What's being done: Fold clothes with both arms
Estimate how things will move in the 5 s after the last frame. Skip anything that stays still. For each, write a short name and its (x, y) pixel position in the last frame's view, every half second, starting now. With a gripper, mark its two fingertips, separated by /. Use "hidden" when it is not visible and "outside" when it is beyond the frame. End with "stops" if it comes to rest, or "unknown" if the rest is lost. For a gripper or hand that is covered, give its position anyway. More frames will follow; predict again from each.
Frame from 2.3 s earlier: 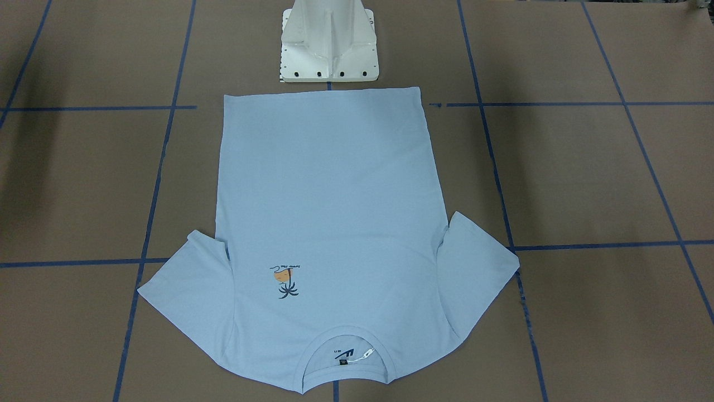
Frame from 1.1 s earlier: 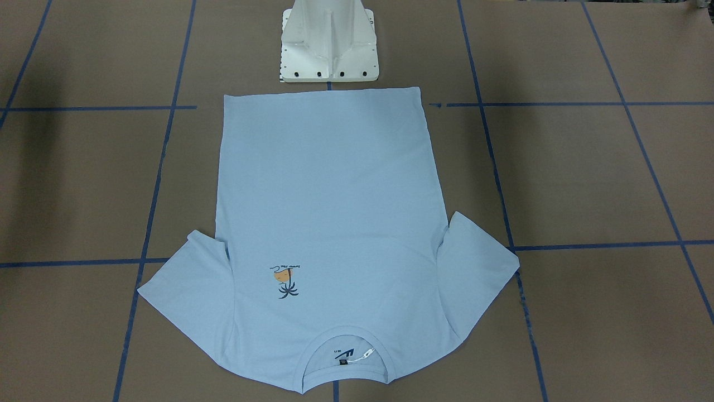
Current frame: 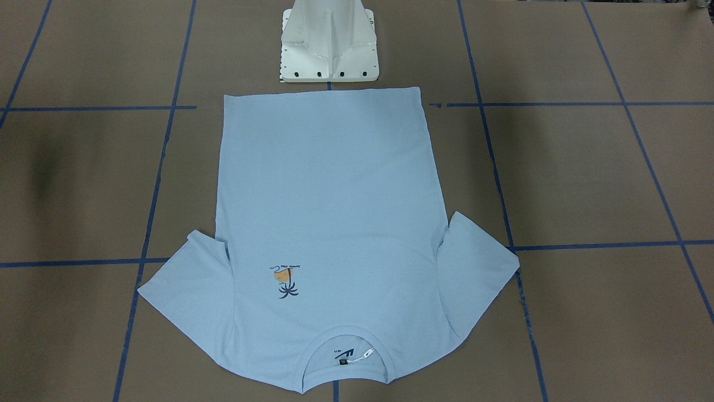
robot's left gripper: outside outside outside outside outside outside outside outside outside outside outside/(694, 177)
robot's right gripper: outside (66, 273)/(13, 287) (163, 289)/(124, 297) (170, 287)/(137, 293) (159, 291)/(131, 296) (150, 295)/(144, 296) (165, 293)/(165, 293) (230, 274)/(230, 274) (275, 258)/(275, 258) (295, 258)/(264, 257) (240, 269)/(186, 273)

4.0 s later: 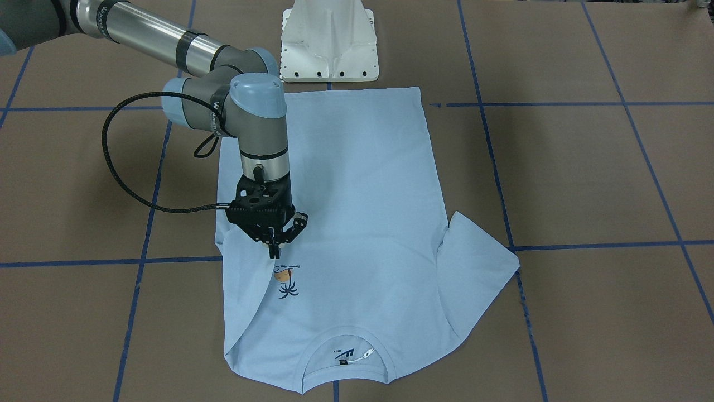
robot's left gripper: outside outside outside/(690, 179) (621, 242)/(590, 236) (545, 271)/(520, 269) (532, 272)/(509, 270) (519, 267)/(499, 265) (509, 265)/(500, 264) (488, 267)/(487, 267) (433, 262)/(433, 262) (415, 269)/(414, 269)
robot's right gripper: (276, 257)/(275, 257) (295, 258)/(262, 258) (235, 269)/(180, 273) (67, 267)/outside (5, 257)/outside stops

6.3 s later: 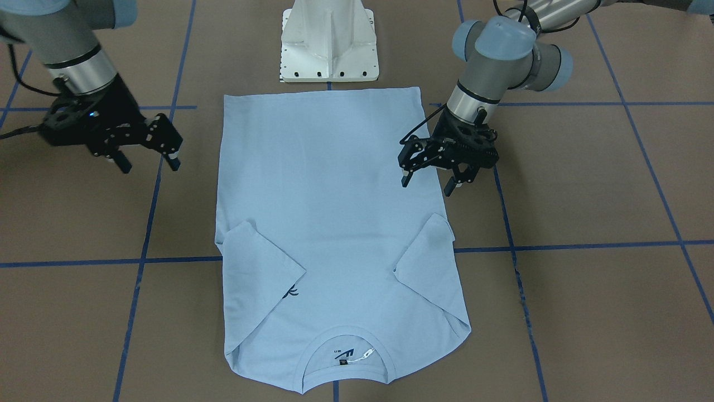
robot's left gripper: (444, 195)/(405, 186) (446, 135)/(412, 128) (420, 102)/(399, 101) (420, 92)/(399, 92) (424, 92)/(403, 93) (419, 91)/(402, 92) (413, 92)/(406, 92) (409, 91)/(408, 91) stops
robot's right gripper: (176, 168)/(131, 171) (222, 112)/(188, 111) (235, 96)/(203, 96) (237, 95)/(205, 94) (238, 94)/(206, 94) (238, 94)/(206, 94) (239, 93)/(207, 93) (240, 95)/(210, 94) (233, 97)/(212, 95) (228, 98)/(209, 95) (230, 98)/(215, 96)

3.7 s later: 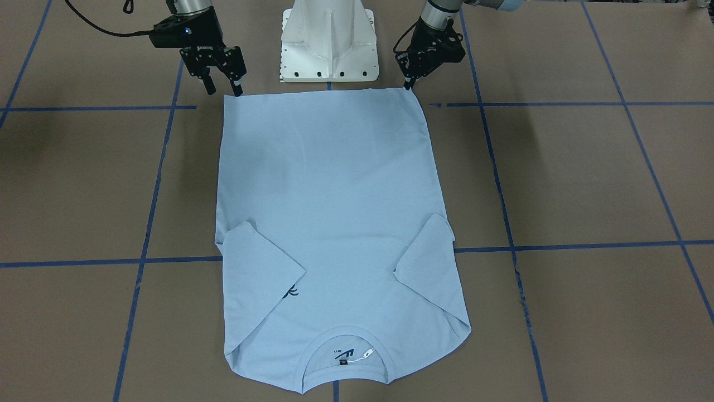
light blue T-shirt: (337, 240) (337, 240) (337, 240) (337, 240) (337, 240) (337, 240) (338, 220) (339, 196) (342, 220) (345, 245) (346, 256)
robot's left gripper: (407, 89)/(406, 89) (404, 88)/(404, 88) (405, 90)/(405, 90) (405, 90)/(404, 90) (405, 89)/(404, 89) (405, 89)/(404, 89) (408, 55)/(407, 55) (416, 29)/(416, 29) (440, 100)/(440, 100) (456, 178)/(456, 178) (460, 257)/(460, 257)
robot's right gripper: (240, 96)/(213, 94) (228, 98)/(208, 95) (229, 97)/(211, 95) (235, 100)/(220, 98) (235, 101)/(227, 100) (229, 101)/(228, 101) (227, 66)/(226, 66) (230, 53)/(229, 53) (221, 102)/(221, 102) (225, 202)/(224, 201) (225, 277)/(224, 276)

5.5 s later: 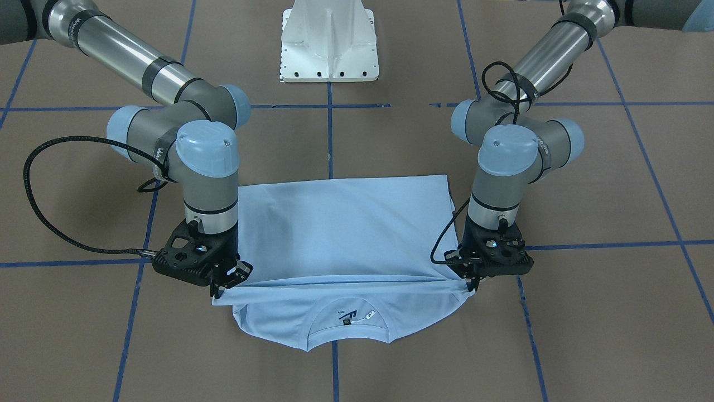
light blue T-shirt: (345, 259) (345, 260) (345, 260) (345, 260) (345, 260) (345, 260) (345, 260) (376, 269) (408, 278) (424, 286) (432, 293)
robot's left gripper: (471, 288)/(470, 288) (470, 293)/(470, 293) (483, 276)/(455, 271) (487, 219)/(447, 210) (460, 193)/(429, 186) (447, 189)/(429, 185) (443, 188)/(432, 186) (458, 197)/(457, 197) (533, 261)/(533, 261) (567, 347)/(567, 347) (579, 355)/(561, 352)
robot's right gripper: (218, 295)/(218, 295) (218, 297)/(216, 297) (245, 298)/(208, 290) (254, 296)/(208, 289) (253, 296)/(208, 289) (253, 296)/(208, 289) (253, 296)/(207, 289) (253, 296)/(207, 289) (253, 296)/(207, 289) (256, 294)/(211, 287) (274, 288)/(229, 281)

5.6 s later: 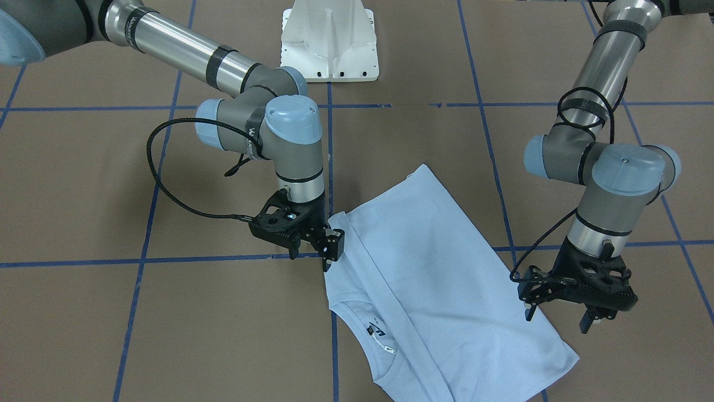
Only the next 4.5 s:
light blue T-shirt: (442, 301) (442, 301) (442, 301) (437, 298) (403, 267) (369, 236) (343, 213) stops
robot's left gripper: (579, 330)/(529, 318) (574, 327)/(524, 316) (575, 326)/(526, 314) (575, 325)/(526, 313) (571, 323)/(523, 311) (563, 320)/(515, 308) (559, 318)/(511, 306) (550, 315)/(503, 302) stops
robot's right gripper: (327, 269)/(295, 257) (335, 251)/(315, 242) (334, 246)/(320, 240) (326, 241)/(325, 240) (316, 227)/(314, 227) (284, 148)/(283, 148) (277, 113)/(274, 112) (288, 106)/(261, 104) (303, 107)/(268, 108) (305, 107)/(277, 110)

